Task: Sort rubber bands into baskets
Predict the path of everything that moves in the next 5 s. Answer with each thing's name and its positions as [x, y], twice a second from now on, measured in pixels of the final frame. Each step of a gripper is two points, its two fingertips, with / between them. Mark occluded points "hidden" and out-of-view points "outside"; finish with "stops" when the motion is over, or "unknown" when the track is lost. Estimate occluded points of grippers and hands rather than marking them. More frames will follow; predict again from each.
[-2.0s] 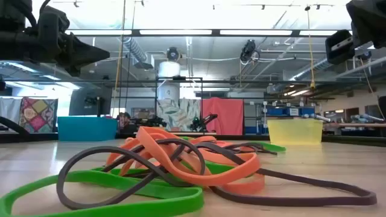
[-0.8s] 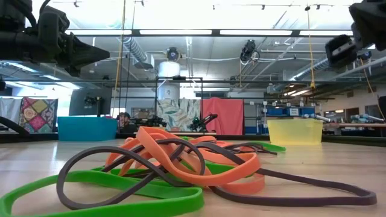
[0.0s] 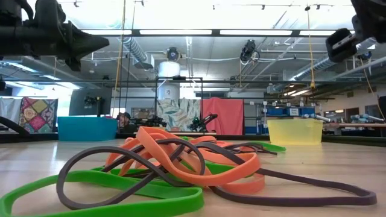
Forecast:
robot's left gripper: [109, 42]/[109, 42] [110, 52]/[110, 52] [120, 68]/[120, 67] [127, 62]/[128, 61] [127, 77]/[129, 76] [128, 83]/[130, 82] stops
robot's right gripper: outside [300, 58]/[300, 60] [277, 75]/[277, 76] [235, 97]/[236, 97] [212, 123]/[215, 124] [206, 136]/[209, 137] [212, 141]/[213, 141] [238, 101]/[238, 101] [247, 70]/[247, 70] [241, 108]/[241, 109] [254, 138]/[254, 139]

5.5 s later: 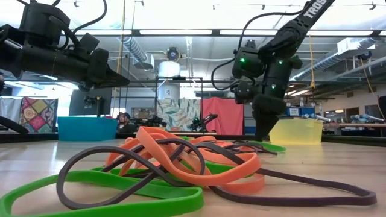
dark brown rubber band: [244, 142] [244, 142] [244, 142] [244, 142] [244, 142] [244, 142] [244, 142] [255, 131] [273, 112] [289, 93] hidden
robot's right gripper: [257, 147]/[257, 146] [264, 124]/[264, 124] [278, 85]/[278, 85] [294, 95]/[295, 94] [281, 104]/[284, 102] [240, 127]/[242, 126] [243, 150]/[245, 149] [247, 143]/[247, 143] [266, 105]/[266, 105] [287, 88]/[287, 88] [302, 113]/[304, 112]

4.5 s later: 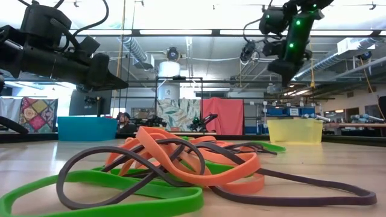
yellow plastic basket: [295, 131] [295, 131] [295, 131] [298, 131] [304, 131] stops
robot's right gripper: [287, 88]/[287, 88] [302, 113]/[304, 112] [262, 113]/[266, 112] [277, 124]/[279, 122] [242, 119]/[245, 119] [213, 133]/[215, 132] [217, 143]/[217, 142] [237, 123]/[237, 123] [261, 79]/[261, 79] [287, 80]/[287, 80] [304, 90]/[304, 90]

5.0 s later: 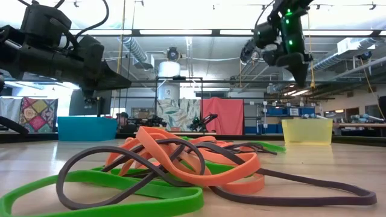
robot's right gripper: [304, 90]/[304, 90] [301, 106]/[302, 105] [264, 106]/[267, 106] [236, 130]/[239, 130] [231, 143]/[234, 142] [238, 142]/[238, 142] [256, 100]/[256, 100] [286, 69]/[286, 69] [306, 85]/[307, 85] [301, 98]/[303, 97] [272, 124]/[273, 124]

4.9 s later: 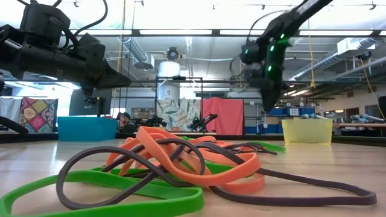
yellow plastic basket: [307, 131] [312, 131] [317, 131] stops
robot's left gripper: [130, 84]/[132, 82] [130, 83]/[132, 82] [131, 83]/[132, 81] [138, 89]/[139, 87] [128, 90]/[130, 87] [64, 101]/[66, 96] outside outside outside outside outside
robot's right gripper: [266, 116]/[268, 115] [296, 118]/[298, 117] [242, 115]/[244, 116] [227, 115]/[228, 115] [219, 121]/[220, 121] [227, 137]/[227, 136] [223, 137]/[224, 137] [218, 133]/[219, 133] stops

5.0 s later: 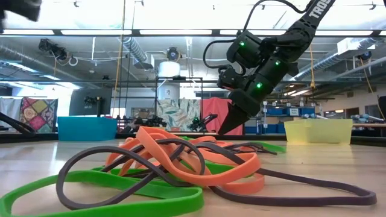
robot's left gripper: outside [59, 70]/[59, 70] [89, 76]/[89, 76] [94, 81]/[94, 81] [97, 82]/[97, 82] [92, 93]/[94, 93] [91, 97]/[97, 98] [85, 96]/[91, 98] [79, 96]/[83, 96] [99, 98]/[104, 99] [97, 126]/[102, 127]

